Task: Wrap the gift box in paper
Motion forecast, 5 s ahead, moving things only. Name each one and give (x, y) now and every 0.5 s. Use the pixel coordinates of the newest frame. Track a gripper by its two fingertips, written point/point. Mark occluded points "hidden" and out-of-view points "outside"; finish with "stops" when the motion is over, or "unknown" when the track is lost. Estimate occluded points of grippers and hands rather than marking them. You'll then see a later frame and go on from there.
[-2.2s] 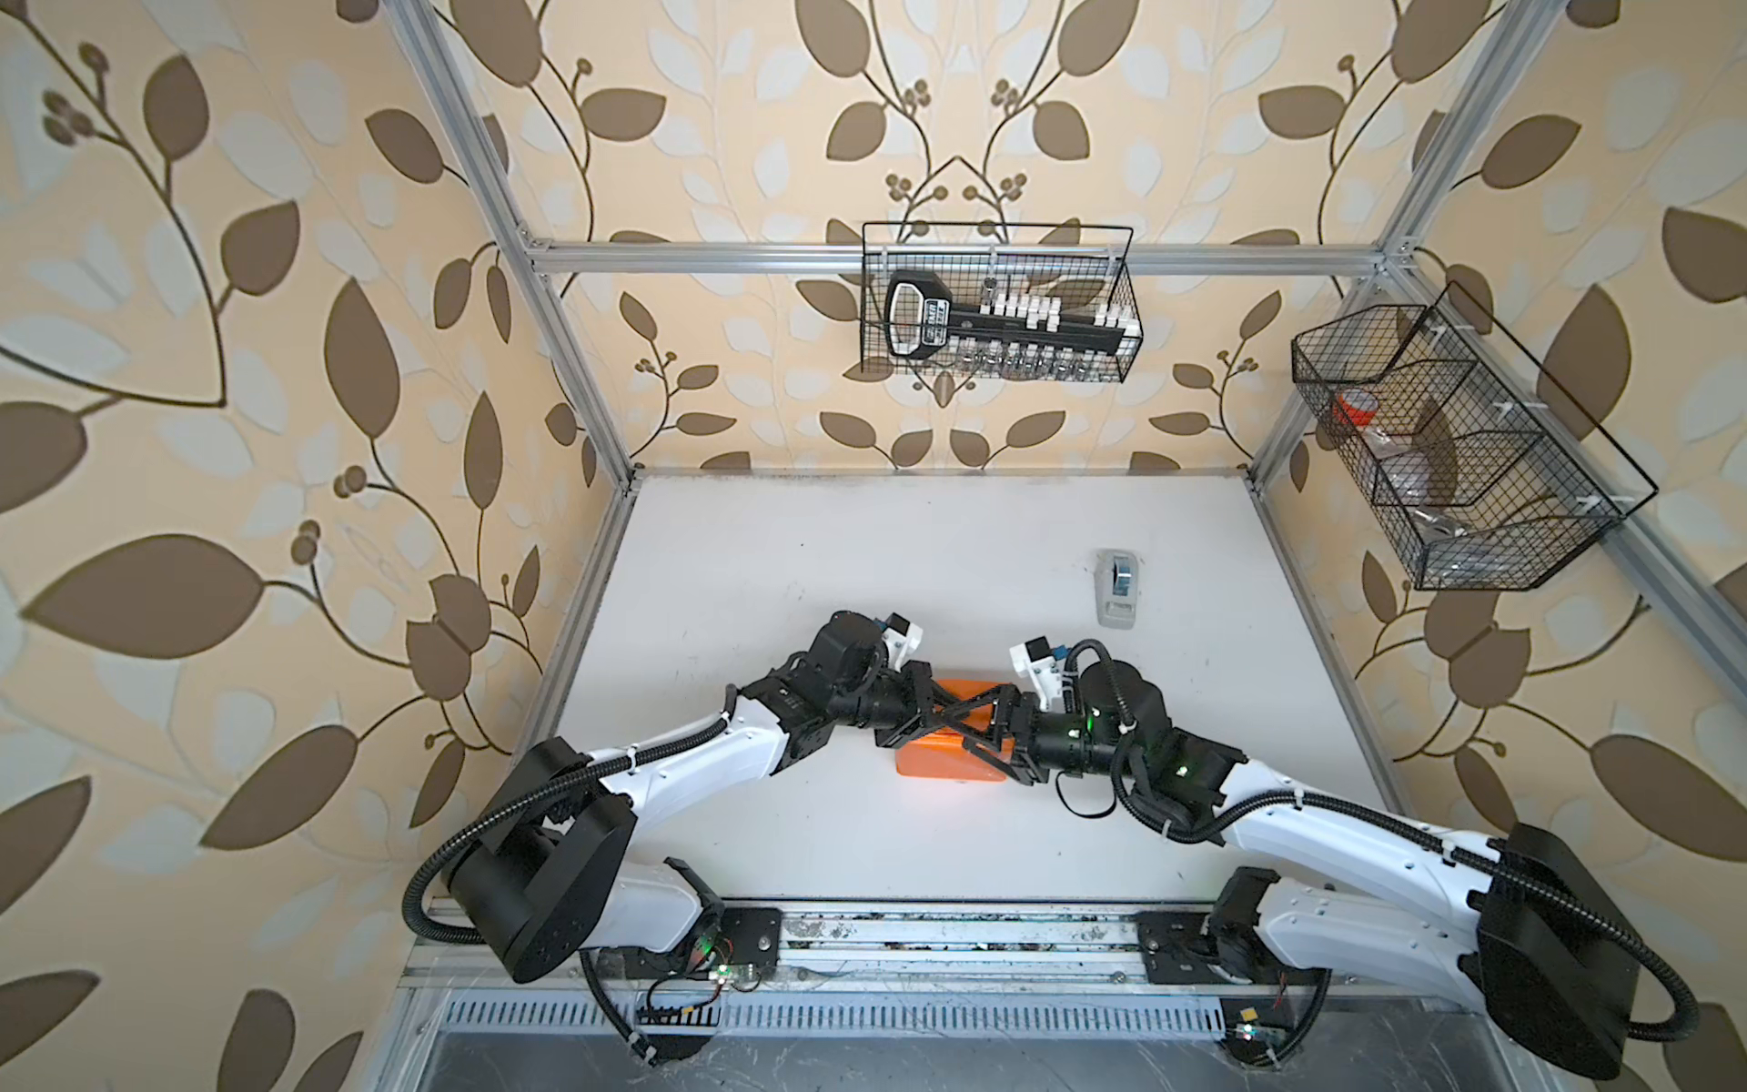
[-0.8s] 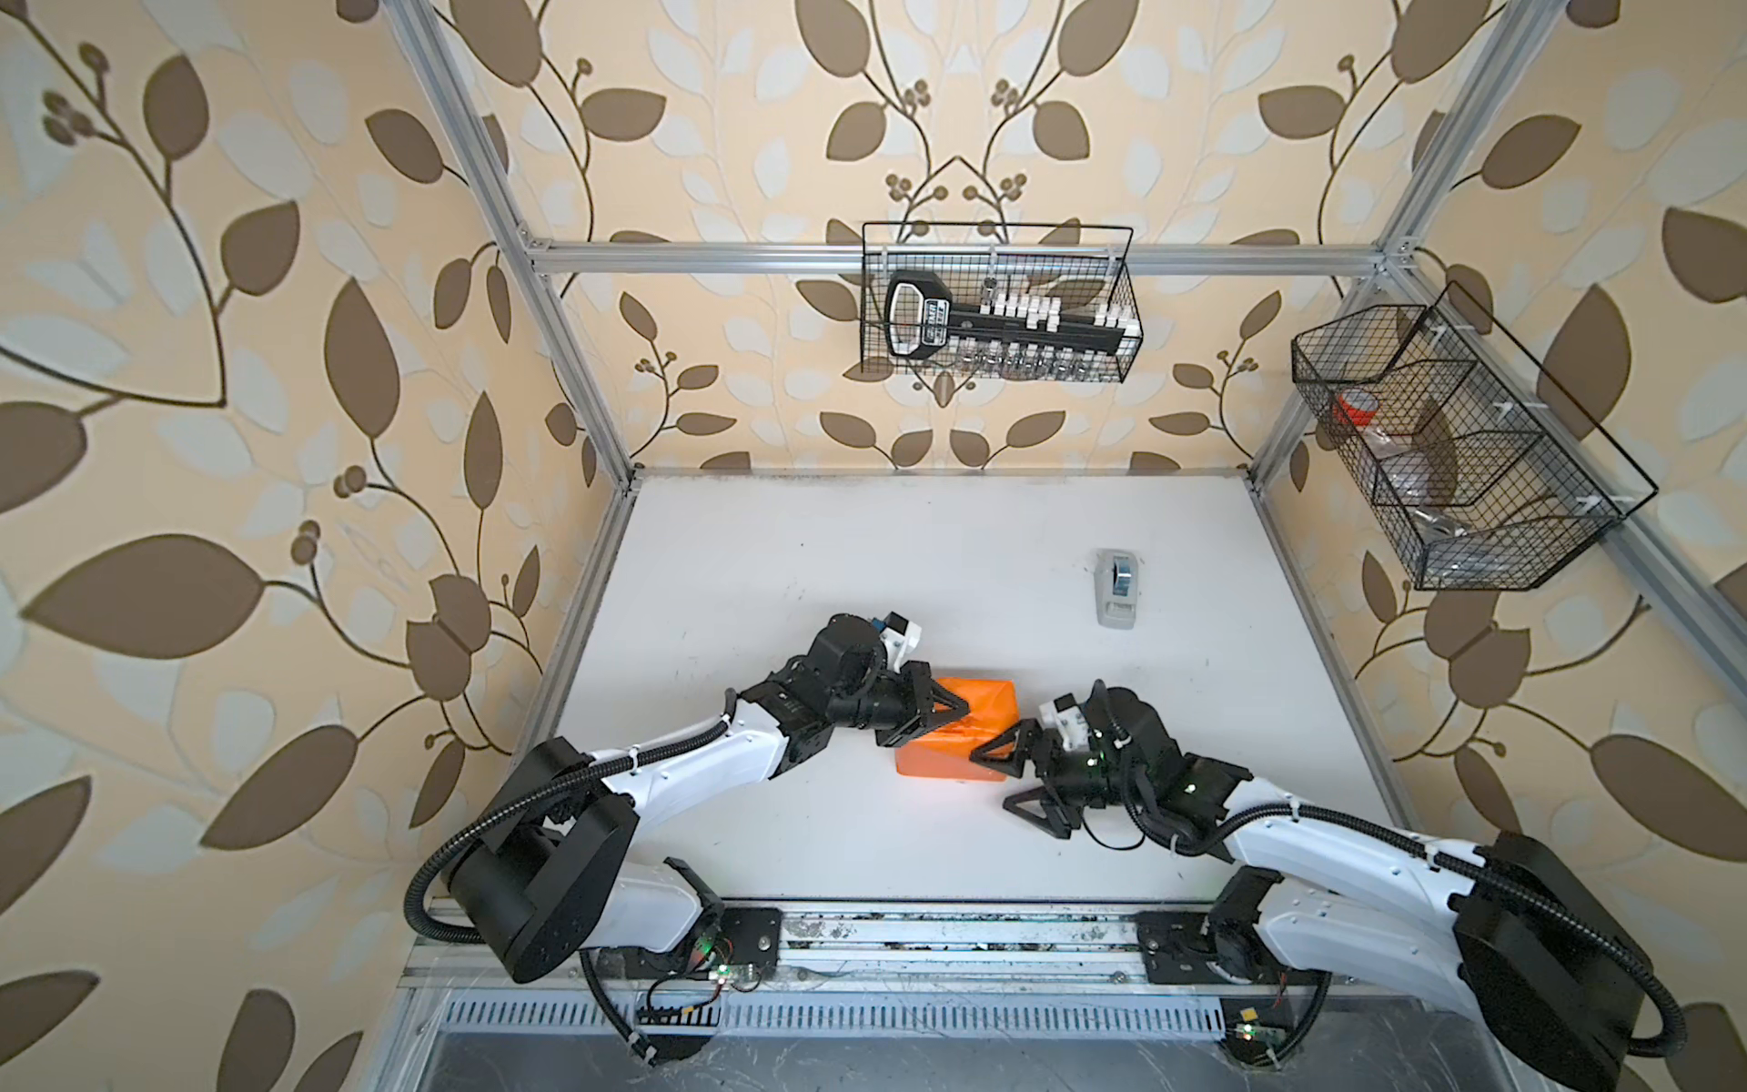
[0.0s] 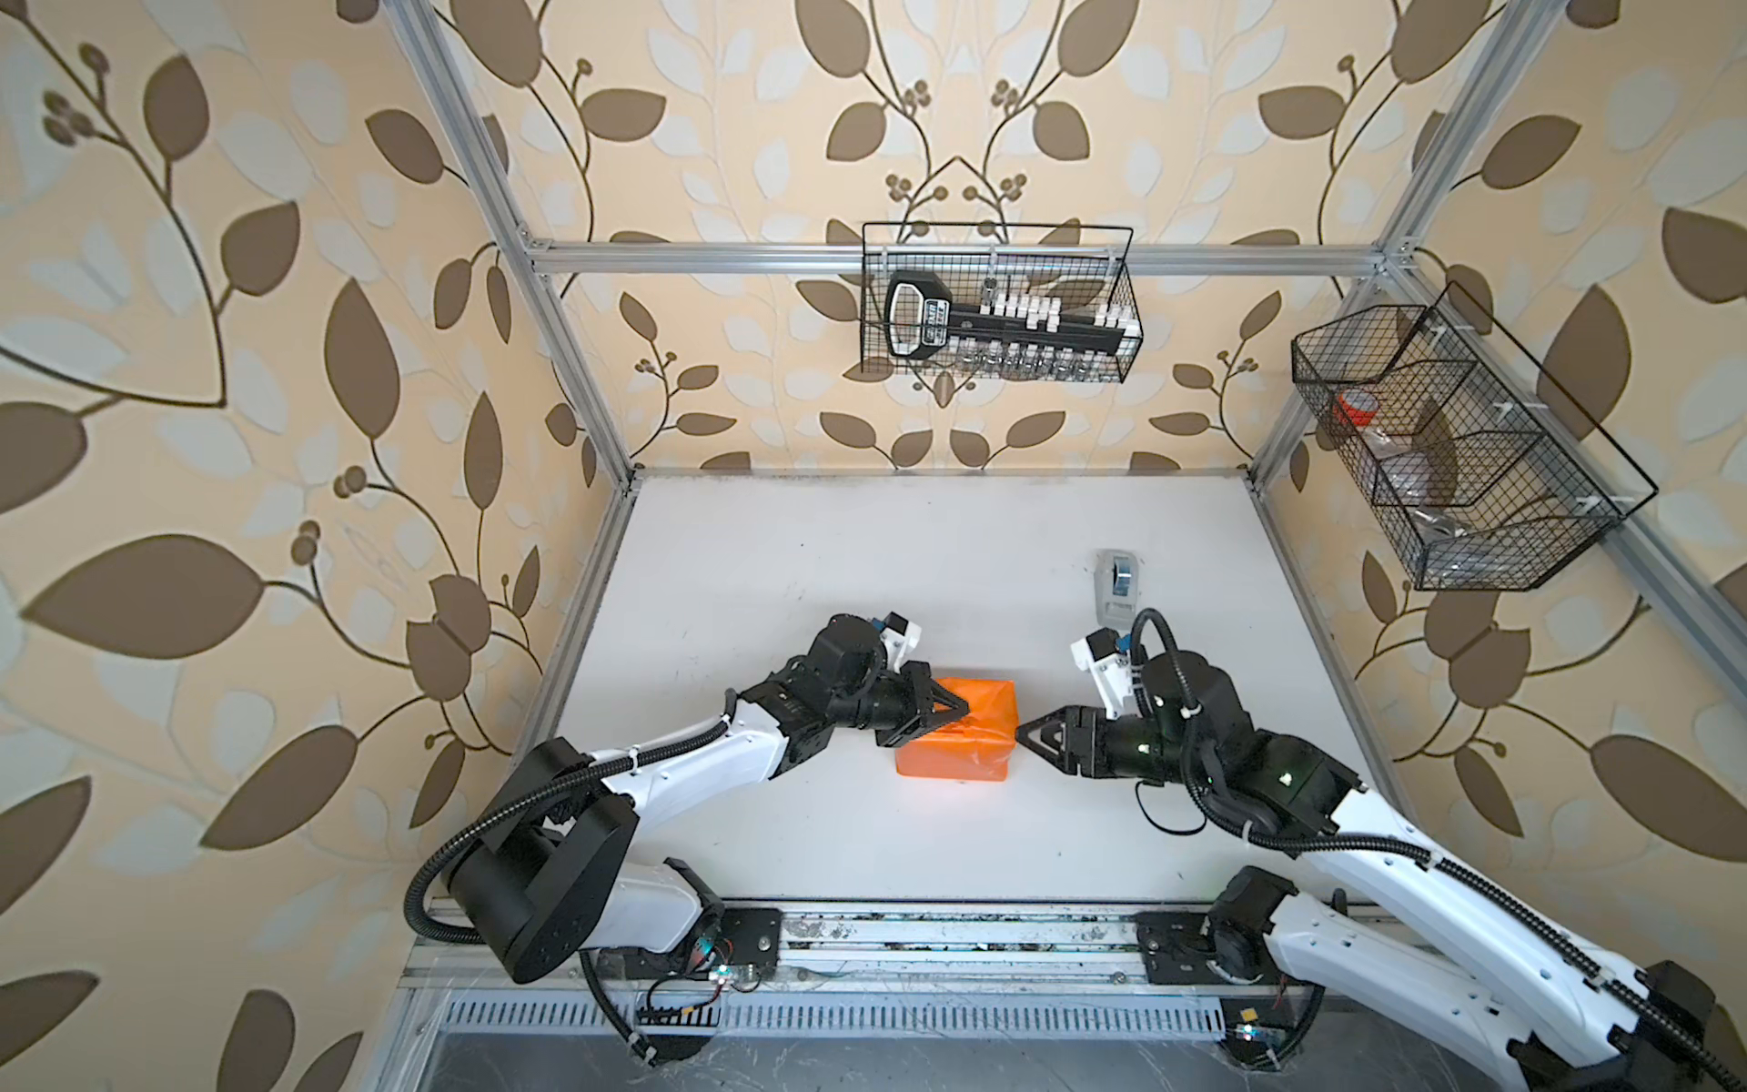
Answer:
robot's right gripper: (1017, 734)/(1039, 735) (994, 737)/(1012, 718) (984, 746)/(998, 726) (975, 743)/(984, 730) (977, 741)/(977, 740) (982, 756)/(984, 752) (978, 750)/(986, 737) (971, 745)/(977, 735) (974, 749)/(974, 748) (989, 732)/(995, 721) (977, 741)/(990, 725)

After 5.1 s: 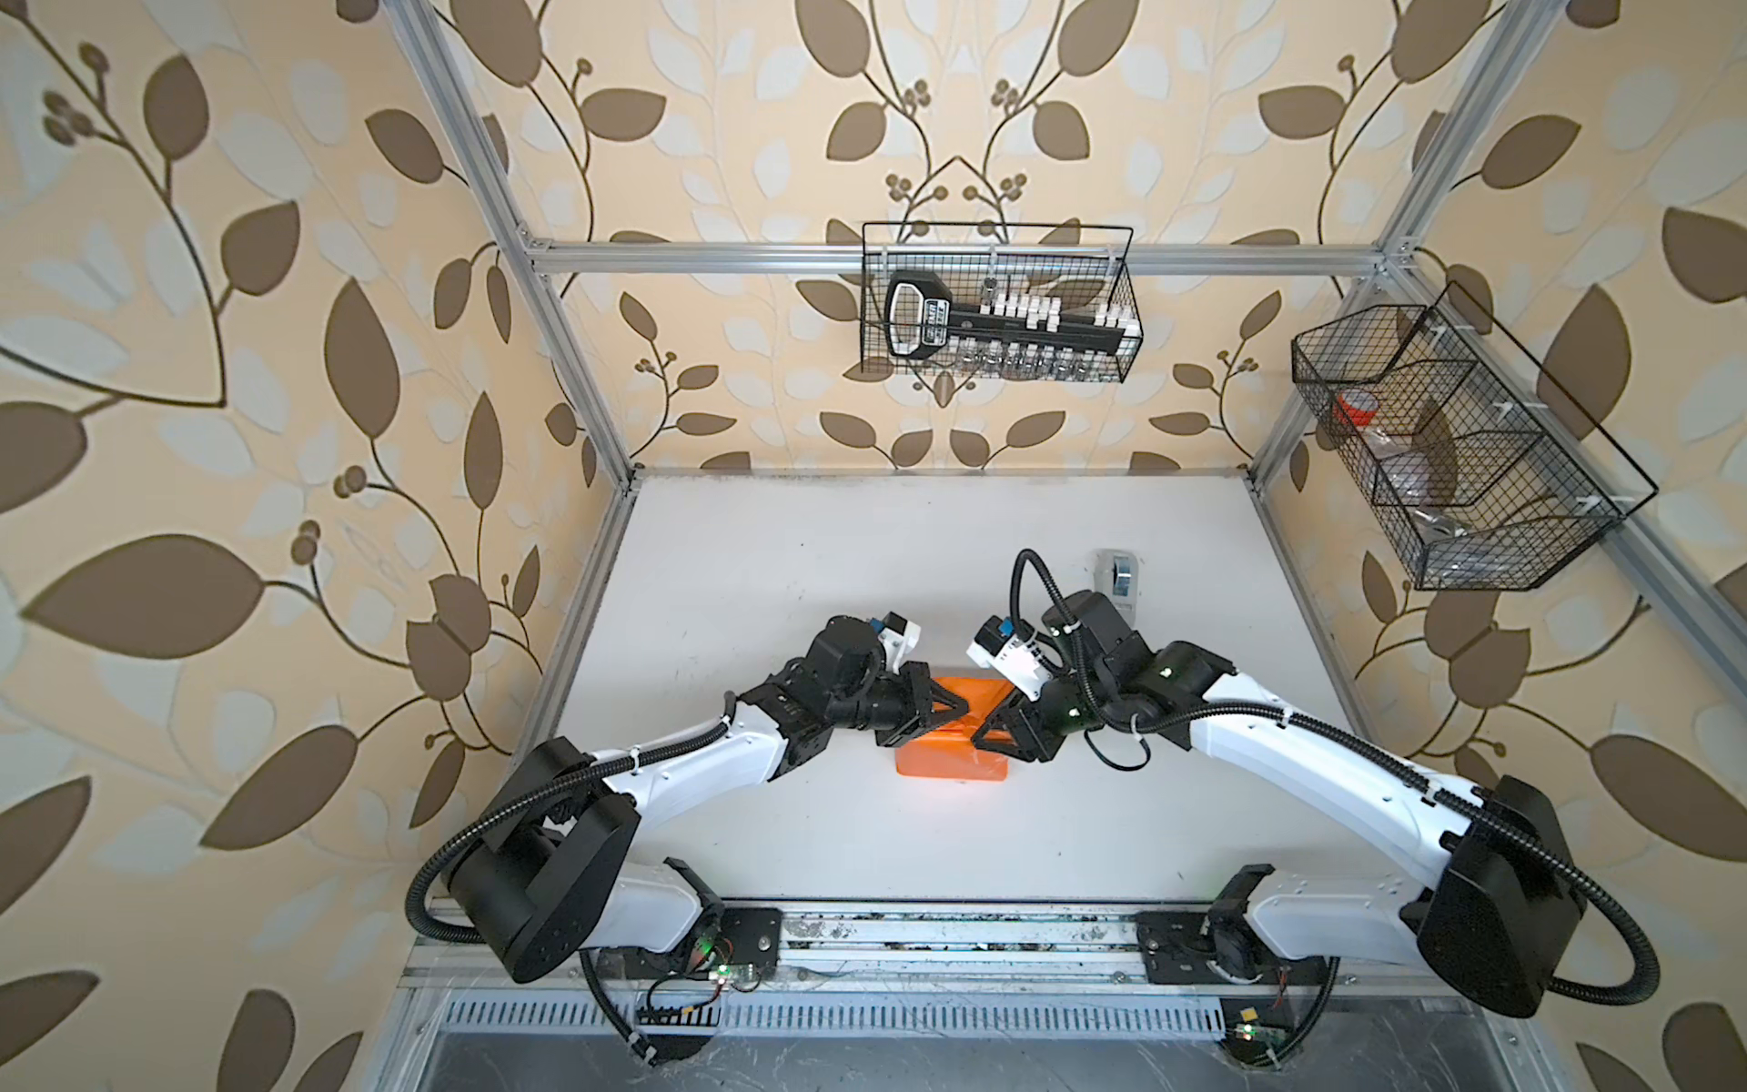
robot's right gripper: (974, 742)/(987, 725) (968, 743)/(976, 733) (969, 749)/(970, 749) (972, 768)/(973, 767) (967, 733)/(967, 733) (970, 730)/(971, 729) (973, 719)/(973, 719) (968, 722)/(969, 721) (961, 728)/(973, 714) (973, 691)/(981, 683) (963, 718)/(964, 717)

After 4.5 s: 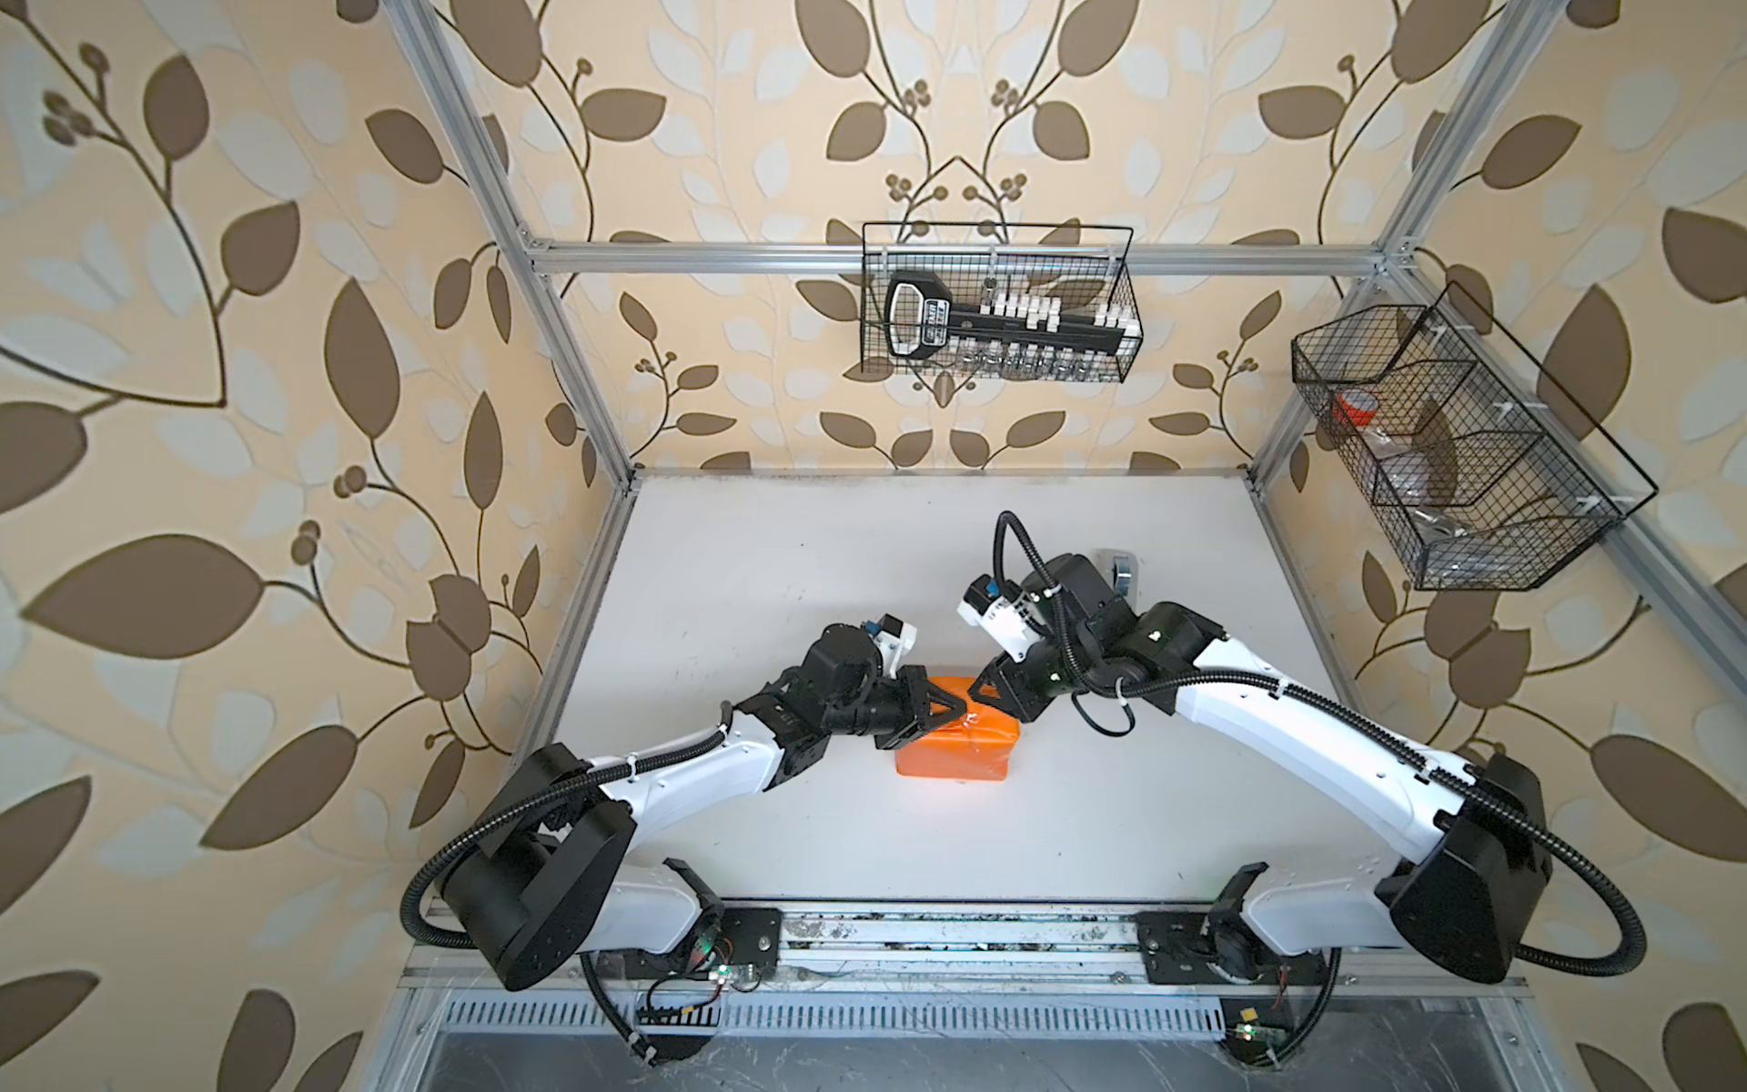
robot's right gripper: (972, 693)/(983, 682) (963, 716)/(963, 715) (963, 720)/(964, 720) (962, 722)/(963, 722) (968, 710)/(969, 710) (968, 714)/(968, 713) (968, 714)/(968, 714) (965, 717)/(966, 716) (964, 715)/(964, 714) (967, 729)/(967, 729) (971, 734)/(972, 733)

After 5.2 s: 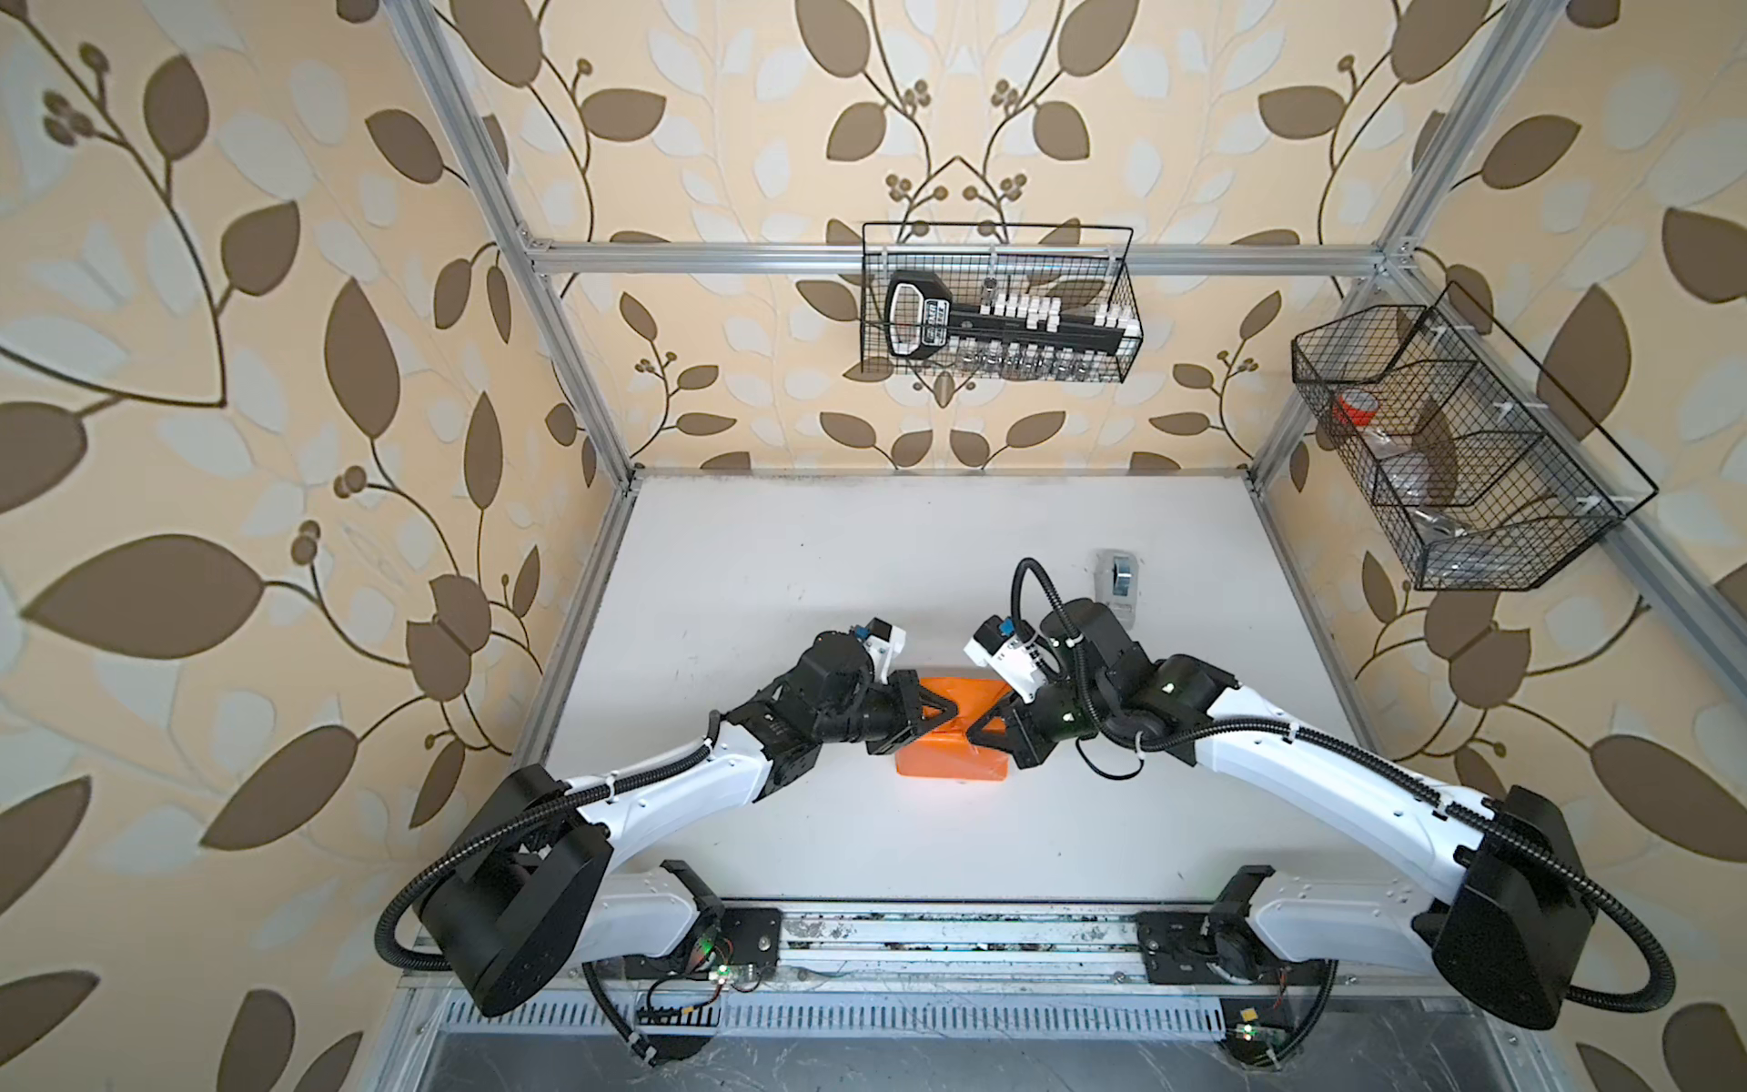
gift box wrapped in orange paper: (955, 729) (955, 729) (955, 729) (955, 729) (954, 727) (946, 720) (927, 685) (897, 651) (901, 640) (918, 632) (923, 631)
robot's left gripper: (953, 713)/(954, 713) (953, 713)/(954, 713) (953, 712)/(954, 711) (953, 712)/(954, 711) (953, 712)/(954, 711) (950, 707)/(954, 704) (847, 589)/(878, 578) (811, 634)/(829, 622) (862, 714)/(863, 713) (941, 694)/(945, 693) (775, 524)/(852, 526)
robot's right gripper: (968, 737)/(969, 736) (972, 761)/(973, 760) (976, 763)/(977, 763) (992, 780)/(993, 779) (960, 763)/(961, 762) (963, 745)/(963, 745) (936, 661)/(936, 661) (962, 614)/(965, 614) (1048, 649)/(1056, 650) (1078, 637)/(1100, 642) (1187, 596)/(1261, 625)

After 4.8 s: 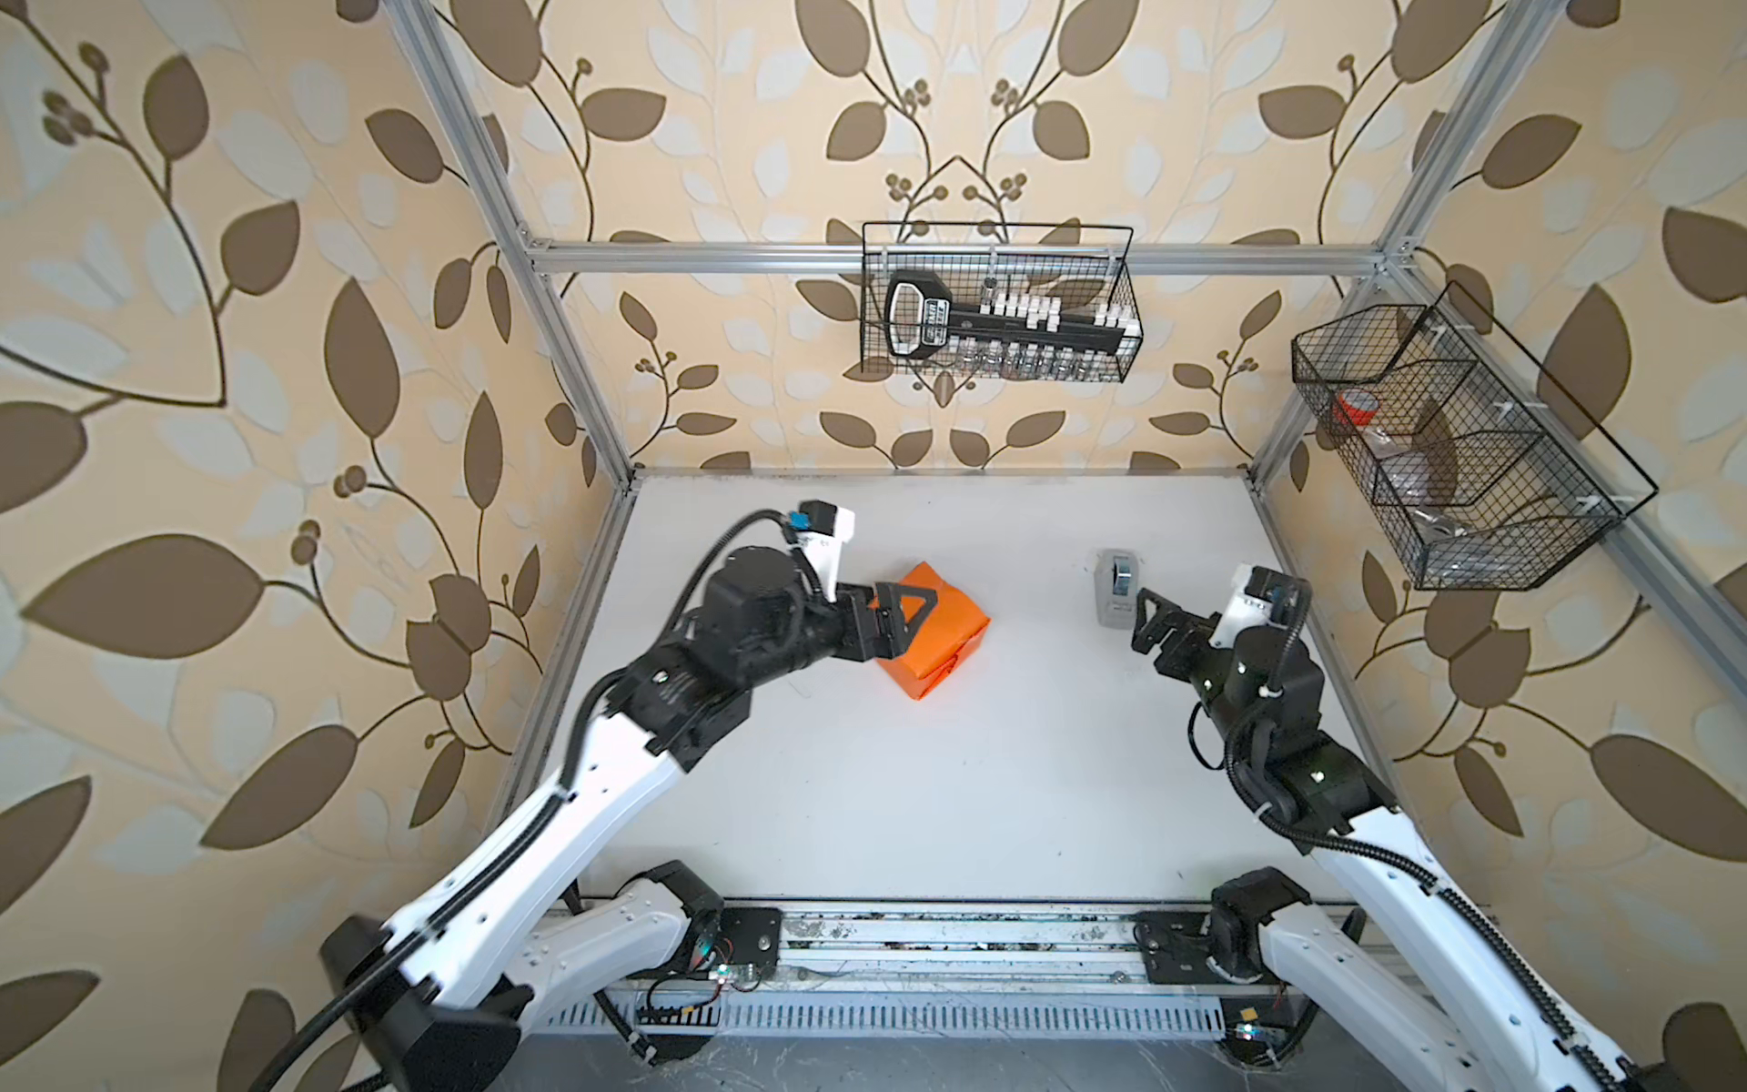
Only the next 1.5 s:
robot's left gripper: (872, 590)/(931, 594) (686, 641)/(755, 621) (684, 663)/(749, 646) (691, 653)/(754, 641)
robot's right gripper: (1144, 594)/(1211, 617) (1180, 649)/(1255, 673) (1169, 643)/(1241, 660) (1159, 630)/(1231, 642)

